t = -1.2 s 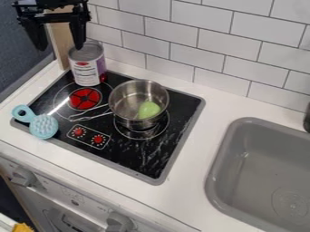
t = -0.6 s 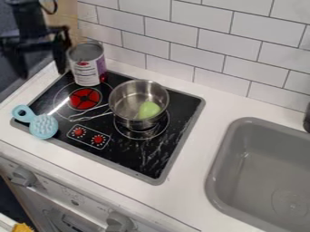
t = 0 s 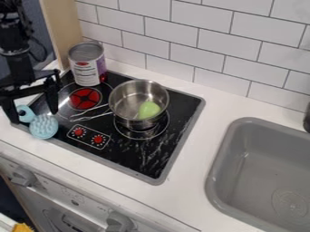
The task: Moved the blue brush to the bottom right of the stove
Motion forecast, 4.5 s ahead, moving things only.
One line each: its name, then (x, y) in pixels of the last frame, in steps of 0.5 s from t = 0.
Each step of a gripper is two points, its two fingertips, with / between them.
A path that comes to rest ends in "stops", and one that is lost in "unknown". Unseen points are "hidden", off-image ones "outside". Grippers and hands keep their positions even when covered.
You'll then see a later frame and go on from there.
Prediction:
blue brush: (36, 122) (35, 120) (30, 117) (22, 105) (46, 99) (91, 129) (128, 160) (143, 163) (158, 152) (160, 147)
black robot gripper: (15, 124)/(54, 113) (17, 134)/(55, 123) (15, 128)/(50, 118) (7, 116)/(42, 106) (28, 105)/(68, 107) (73, 132)/(111, 143) (110, 163)/(144, 178) (126, 167)/(157, 181) (141, 156)/(173, 170) (144, 150)/(178, 164)

